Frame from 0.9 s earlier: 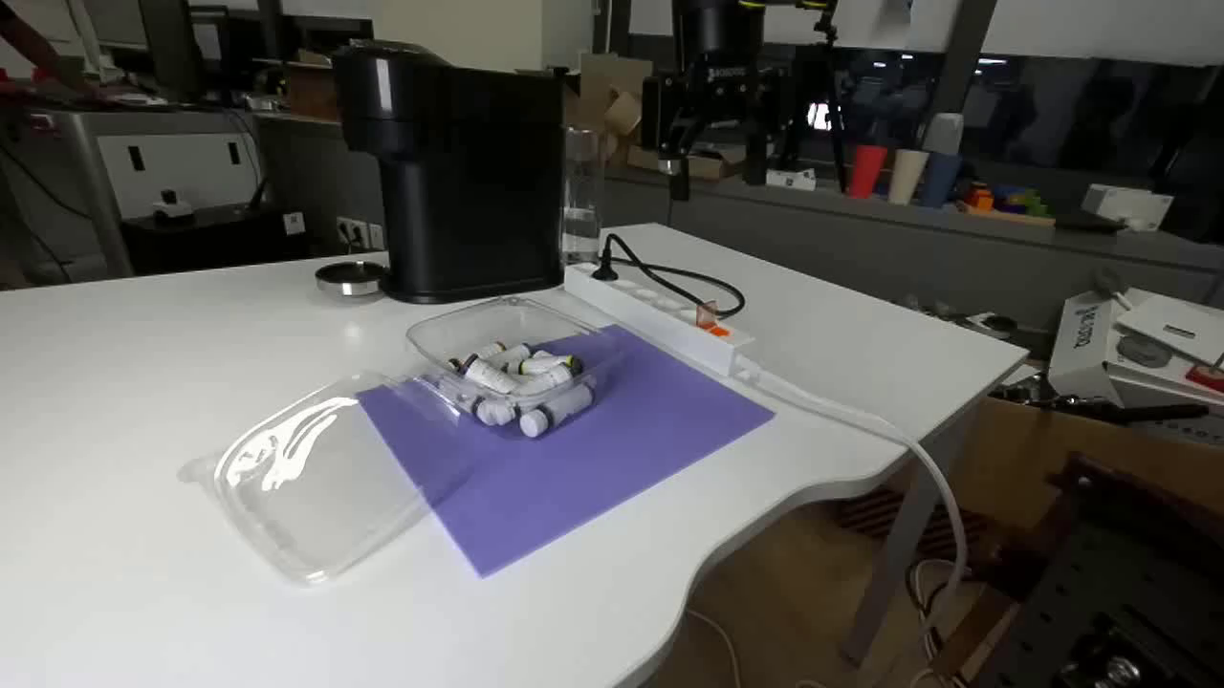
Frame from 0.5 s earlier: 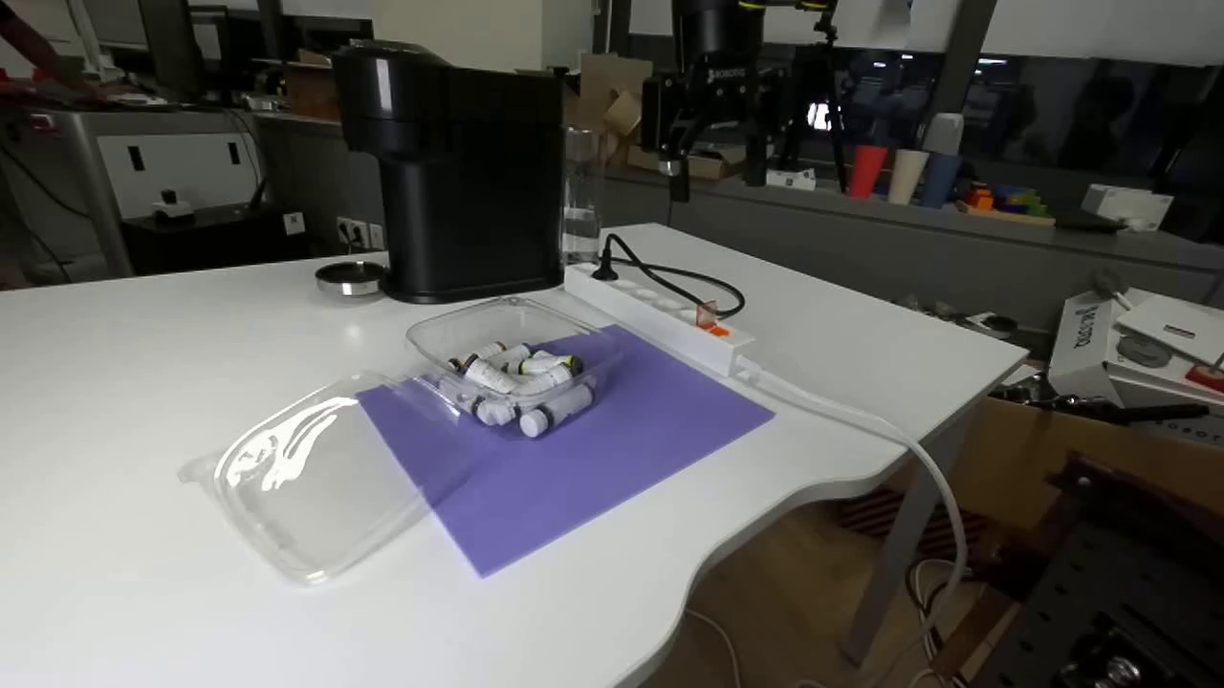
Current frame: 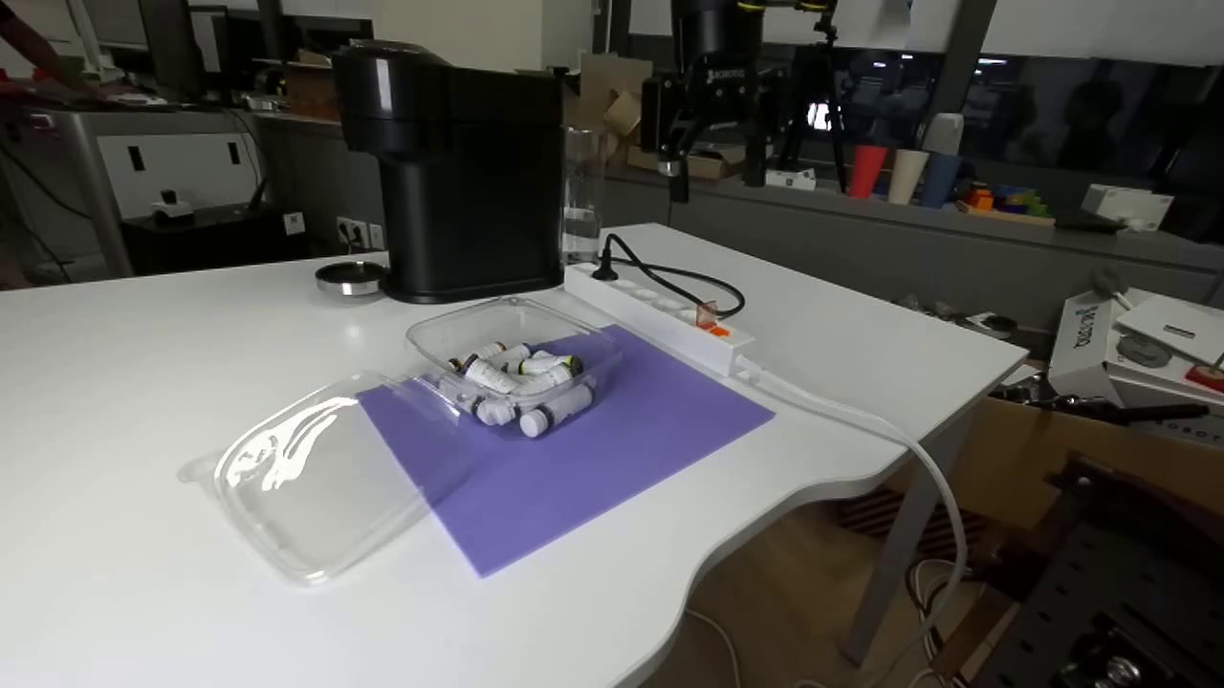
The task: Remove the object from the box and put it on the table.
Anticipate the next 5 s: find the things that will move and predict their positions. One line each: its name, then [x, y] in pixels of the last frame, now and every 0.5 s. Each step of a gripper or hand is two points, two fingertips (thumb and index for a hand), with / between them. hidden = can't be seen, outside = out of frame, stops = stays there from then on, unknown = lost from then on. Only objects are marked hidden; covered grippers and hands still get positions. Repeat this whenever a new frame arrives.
white paint tube with dark band: [490, 376] [490, 376] [490, 376] [490, 376] [490, 376] [491, 376] [491, 375] [499, 353] [511, 318] [578, 272] [623, 279]
human hand: [92, 86]/[101, 97] [92, 86]/[101, 97] [91, 86]/[101, 97] [90, 86]/[100, 97] [97, 98]/[108, 108] [126, 142]/[139, 146] [155, 187]/[171, 185] outside outside [84, 99]/[107, 101] [84, 99]/[107, 101]
gripper: [749, 185]/[682, 201] [631, 206]/[573, 227] [537, 274]/[479, 301] [536, 293]/[480, 323] [523, 321]/[473, 358] [518, 345]/[481, 376] [499, 366]/[485, 377] [498, 364]/[484, 375] [500, 301]/[486, 311] [577, 228]/[562, 235] [624, 258]/[609, 264]

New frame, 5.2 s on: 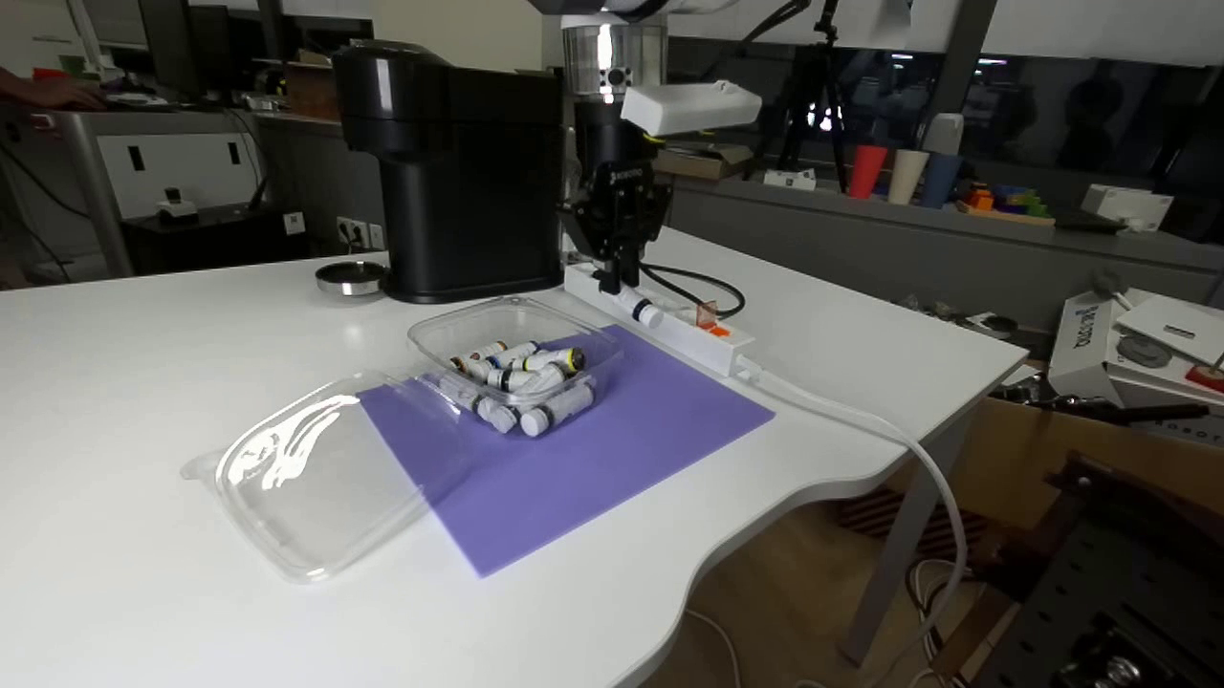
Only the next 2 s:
white paint tube with dark band: [629, 300] [639, 344] [639, 369] stops
gripper: [627, 282]/[612, 288] [634, 325]/[620, 332] [638, 340]/[613, 352] [637, 297]/[587, 320] [640, 247]/[582, 266]

